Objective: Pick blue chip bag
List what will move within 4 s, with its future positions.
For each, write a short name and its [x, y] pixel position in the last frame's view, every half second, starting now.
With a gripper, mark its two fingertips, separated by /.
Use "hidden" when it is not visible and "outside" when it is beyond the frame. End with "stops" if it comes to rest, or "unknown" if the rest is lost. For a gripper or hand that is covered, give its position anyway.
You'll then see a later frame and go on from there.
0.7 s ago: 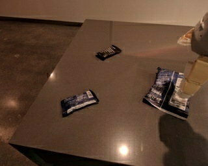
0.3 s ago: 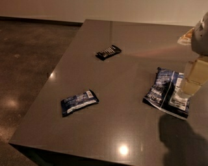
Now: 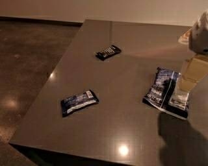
blue chip bag: [171, 92] [171, 92] [171, 92] [171, 92] [171, 92] [170, 90] [169, 81] [166, 70] [163, 55]
robot gripper: [180, 95]/[176, 86] [170, 89]/[170, 80] [166, 89]/[168, 80] [165, 92]/[169, 82] [163, 96]/[169, 85] [166, 91]/[169, 87] [165, 81]/[168, 78] [163, 67]/[166, 65] [162, 53]/[164, 51]

